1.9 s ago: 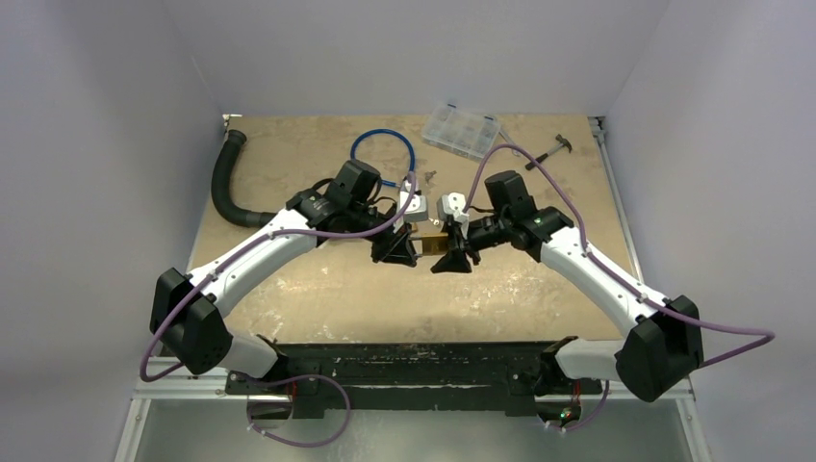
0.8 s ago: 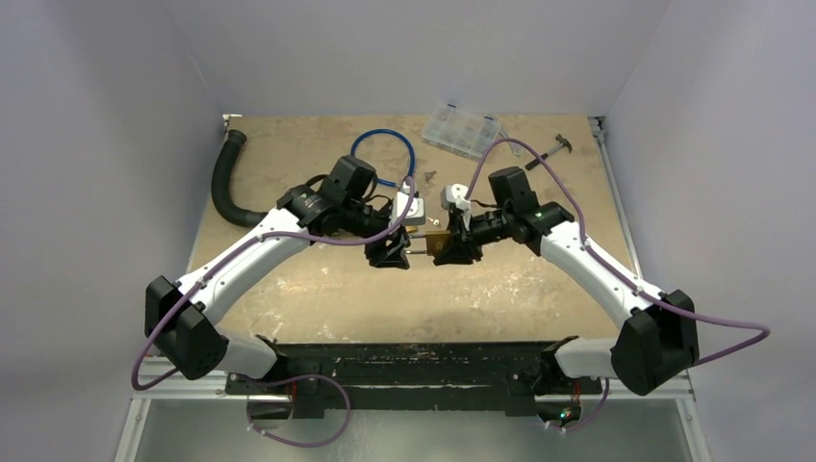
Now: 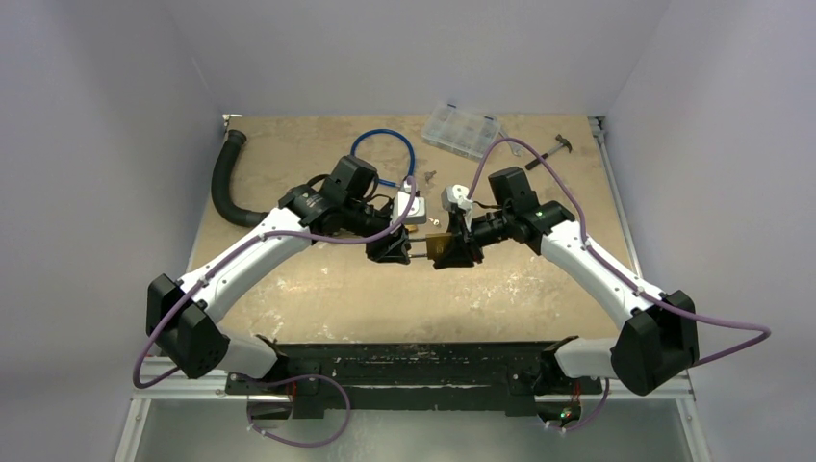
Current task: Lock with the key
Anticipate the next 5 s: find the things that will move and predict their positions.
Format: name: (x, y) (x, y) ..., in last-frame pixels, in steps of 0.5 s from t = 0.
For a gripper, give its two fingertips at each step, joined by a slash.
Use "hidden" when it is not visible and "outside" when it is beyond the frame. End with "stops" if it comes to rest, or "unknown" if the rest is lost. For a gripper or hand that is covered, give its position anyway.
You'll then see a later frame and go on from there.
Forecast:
large brass padlock: (430, 246) (430, 244) (430, 243) (427, 249) (426, 255) (425, 259) (421, 262) (421, 253) (425, 229) (427, 214) (424, 213)
robot's left gripper: (410, 247)/(410, 260) (412, 250)/(411, 262) (413, 255)/(413, 260) (412, 262)/(413, 266) (413, 273)/(414, 277) (410, 276)/(410, 280) (407, 279)/(408, 283) (405, 273)/(405, 277) (404, 213)/(406, 240) (401, 207)/(403, 224) (407, 204)/(408, 211)
robot's right gripper: (433, 265)/(433, 258) (433, 263)/(432, 257) (433, 262)/(432, 256) (431, 270)/(431, 264) (431, 279)/(430, 273) (426, 284)/(426, 278) (421, 285)/(420, 280) (422, 281)/(421, 276) (426, 251)/(425, 245) (427, 235)/(426, 229) (421, 238)/(420, 232)

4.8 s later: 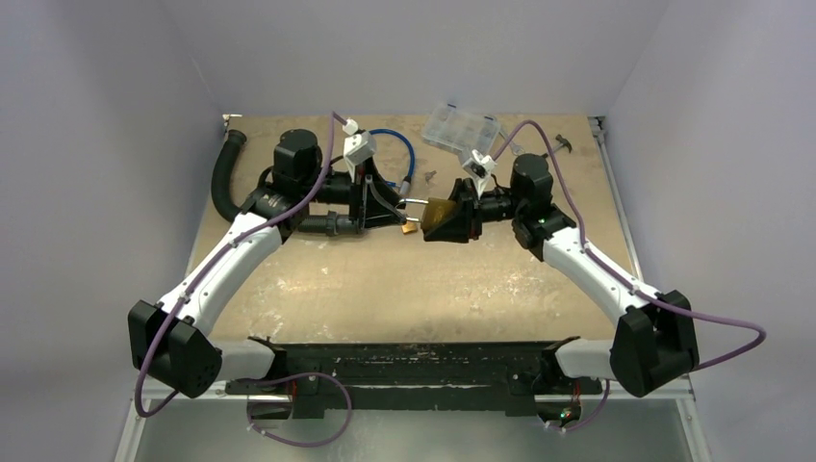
robot's left gripper: (405, 203)/(406, 218) (410, 208)/(410, 212) (420, 217)/(420, 220) (421, 217)/(421, 221) (424, 218)/(425, 221) (424, 219)/(425, 222) (417, 214)/(418, 218) (414, 211)/(415, 228) (400, 209)/(401, 222) (396, 215)/(396, 220) (398, 218)/(398, 221)
robot's right gripper: (424, 235)/(423, 230) (421, 238)/(419, 233) (414, 257)/(412, 253) (415, 255)/(413, 251) (416, 253)/(416, 250) (415, 253)/(415, 250) (414, 249)/(414, 245) stops

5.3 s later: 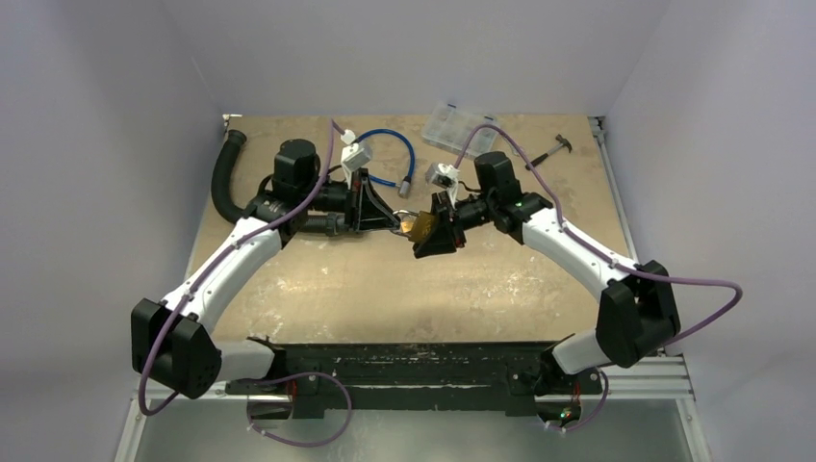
large brass padlock: (414, 225) (413, 222) (406, 216) (400, 213) (400, 213) (400, 217) (400, 219) (402, 218) (400, 216) (390, 195) (385, 202)
silver key with ring: hidden hidden hidden hidden hidden hidden (422, 235) (423, 234) (422, 234) (426, 240) (433, 250)
robot's left gripper: (403, 222)/(403, 225) (408, 220)/(408, 222) (396, 208)/(397, 211) (394, 200)/(397, 207) (395, 203)/(397, 206) (394, 203)/(396, 206) (396, 209)/(397, 211) (398, 206)/(399, 209) (397, 207)/(398, 209) (386, 181)/(388, 184) (384, 188)/(385, 191)
robot's right gripper: (411, 252)/(410, 247) (409, 251)/(408, 248) (403, 247)/(403, 243) (394, 243)/(394, 238) (393, 243)/(394, 238) (414, 239)/(413, 220) (422, 242)/(420, 232) (419, 238)/(418, 228) (419, 236)/(419, 235) (426, 244)/(426, 243) (435, 255)/(435, 254)

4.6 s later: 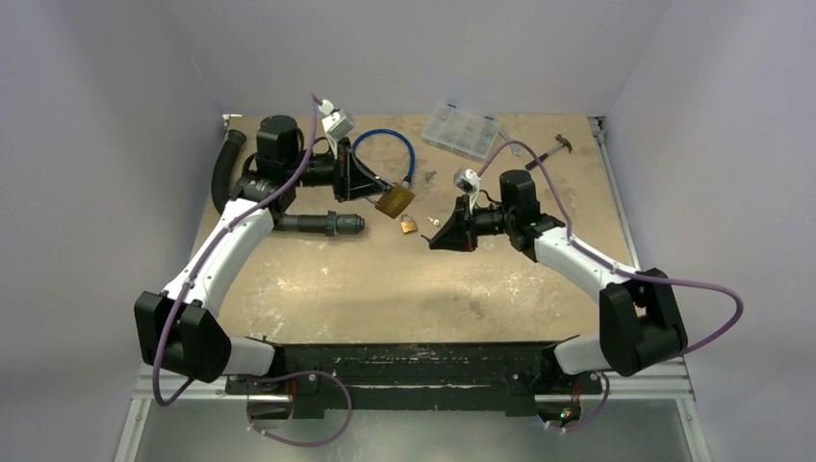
large brass padlock: (388, 197) (384, 204) (382, 209) (384, 219) (393, 252) (404, 281) (413, 275) stops
silver key with ring: (428, 240) (435, 254) (440, 266) stops
robot's left gripper: (386, 184)/(387, 187) (383, 191)/(384, 194) (381, 196)/(383, 199) (380, 201)/(382, 205) (404, 252)/(405, 255) (412, 279)/(412, 283) (421, 267)/(421, 271) (411, 261)/(411, 267) (413, 254)/(414, 265) (416, 246)/(418, 265) (366, 191)/(383, 218)
robot's right gripper: (429, 244)/(430, 243) (436, 261)/(437, 260) (440, 268)/(443, 267) (434, 262)/(449, 257) (459, 222)/(482, 215) (470, 217)/(492, 212) (474, 218)/(494, 213) (472, 221)/(491, 218) (472, 221)/(491, 218) (472, 222)/(490, 218) (478, 213)/(498, 201)

